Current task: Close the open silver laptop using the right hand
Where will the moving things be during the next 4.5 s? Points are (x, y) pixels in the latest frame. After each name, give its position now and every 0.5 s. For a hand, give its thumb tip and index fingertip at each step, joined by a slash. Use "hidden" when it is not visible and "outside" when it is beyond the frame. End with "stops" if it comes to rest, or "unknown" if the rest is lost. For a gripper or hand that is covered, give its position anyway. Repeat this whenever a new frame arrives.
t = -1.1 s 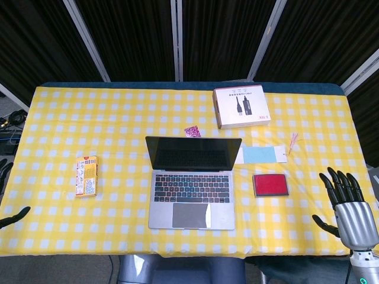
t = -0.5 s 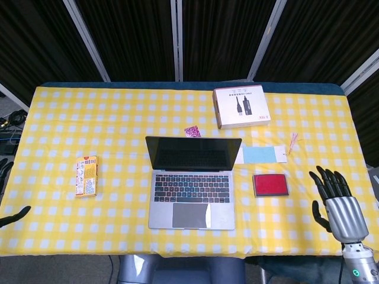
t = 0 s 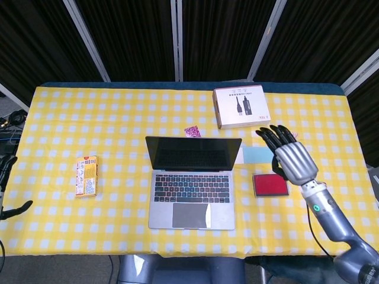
silver laptop: (192, 183) (192, 183) (192, 183) (192, 185) (191, 193) (191, 199) stops
right robot hand: (275, 156)/(256, 131) (233, 136)/(214, 115) (217, 151)/(201, 131) (212, 155)/(197, 141) (209, 171)/(195, 162) (208, 194)/(195, 187) (212, 211)/(201, 205) (221, 215)/(210, 209) (226, 213)/(213, 208) (246, 205)/(235, 179)

